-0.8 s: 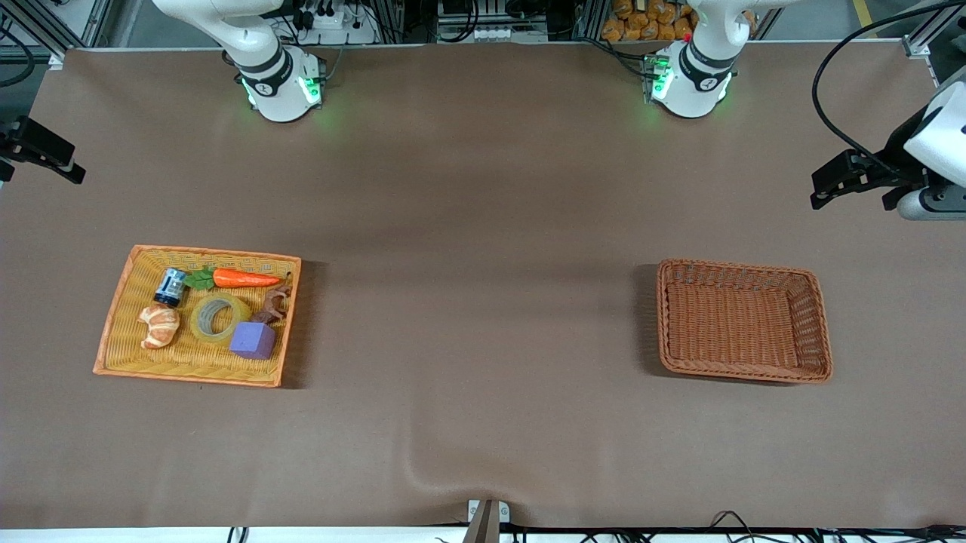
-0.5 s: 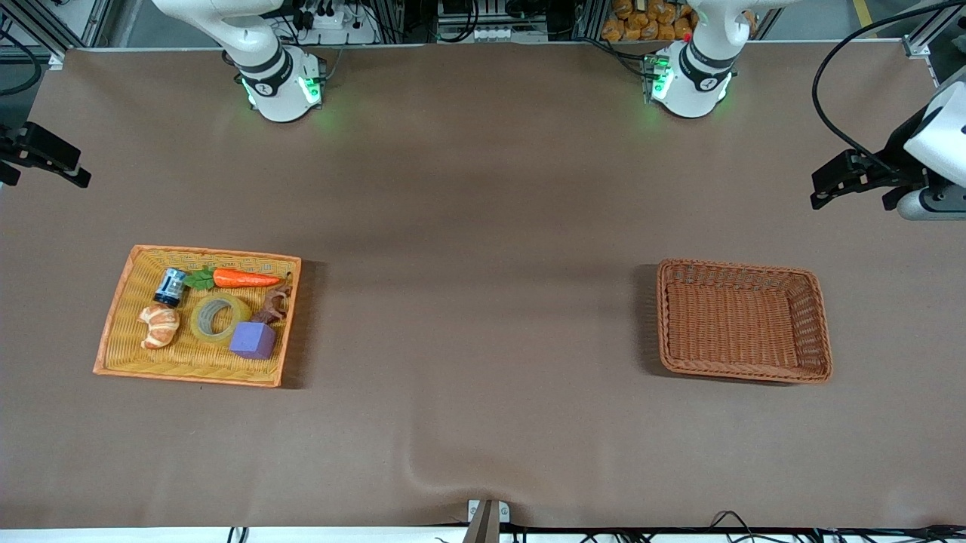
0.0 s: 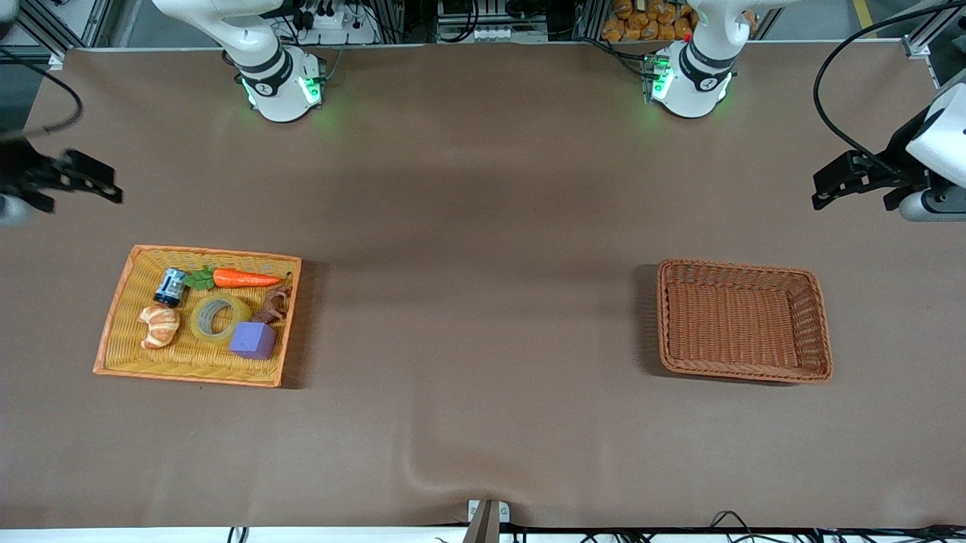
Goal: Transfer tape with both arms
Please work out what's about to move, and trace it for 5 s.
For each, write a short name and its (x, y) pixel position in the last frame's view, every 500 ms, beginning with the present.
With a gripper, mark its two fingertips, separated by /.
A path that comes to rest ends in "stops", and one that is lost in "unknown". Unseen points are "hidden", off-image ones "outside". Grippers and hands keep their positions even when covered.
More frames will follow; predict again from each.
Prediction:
yellow tape roll: (220, 317) (220, 317) (220, 317) (220, 317) (220, 317) (204, 308) (272, 289) (417, 277) (484, 276) (493, 276) (503, 276)
robot's left gripper: (816, 205)/(882, 205) (813, 205)/(878, 205) (807, 207)/(872, 206) (806, 207)/(870, 206) (805, 207)/(869, 207) (805, 208)/(868, 208) (792, 222)/(854, 223) (730, 245)/(786, 244) (665, 272)/(715, 267) (631, 278)/(679, 275) (534, 267)/(578, 266)
robot's right gripper: (59, 209)/(121, 199) (154, 301)/(202, 278) (201, 317)/(234, 291) (219, 313)/(244, 293) (232, 307)/(244, 298) (224, 303)/(231, 296) (248, 268)/(258, 262) (453, 268)/(463, 264) (514, 270)/(530, 266) (414, 276)/(464, 263) (190, 226)/(252, 215)

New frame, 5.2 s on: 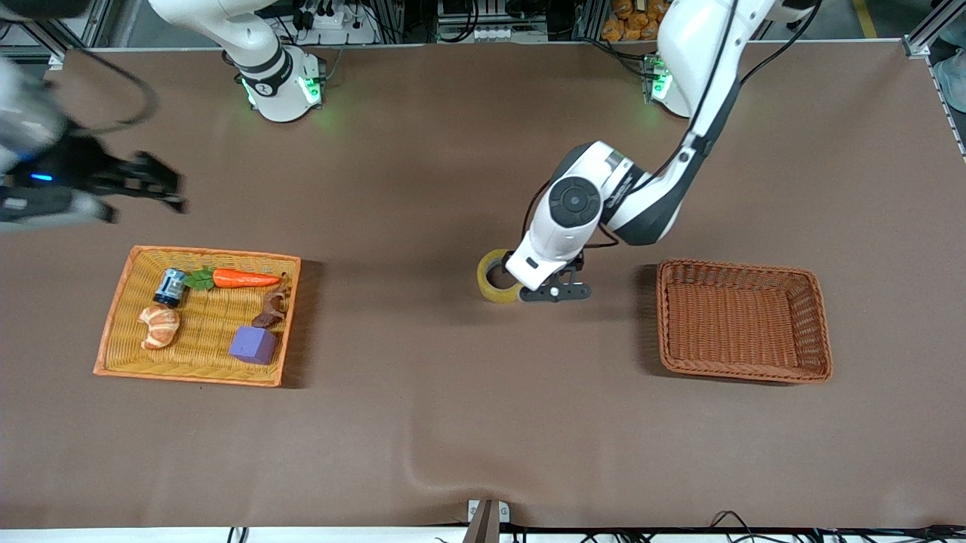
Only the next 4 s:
yellow tape roll: (503, 276) (503, 276) (510, 287) (611, 312) (701, 324) (729, 317) stops
robot's left gripper: (517, 272)/(559, 270) (504, 275)/(535, 271) (525, 284)/(534, 283) (620, 318)/(630, 316) (719, 322)/(729, 320) (748, 313)/(761, 312) (783, 325)/(829, 320) (847, 251)/(913, 242) (828, 211)/(894, 206)
robot's right gripper: (121, 217)/(185, 208) (46, 186)/(106, 182) (27, 191)/(92, 189) stops

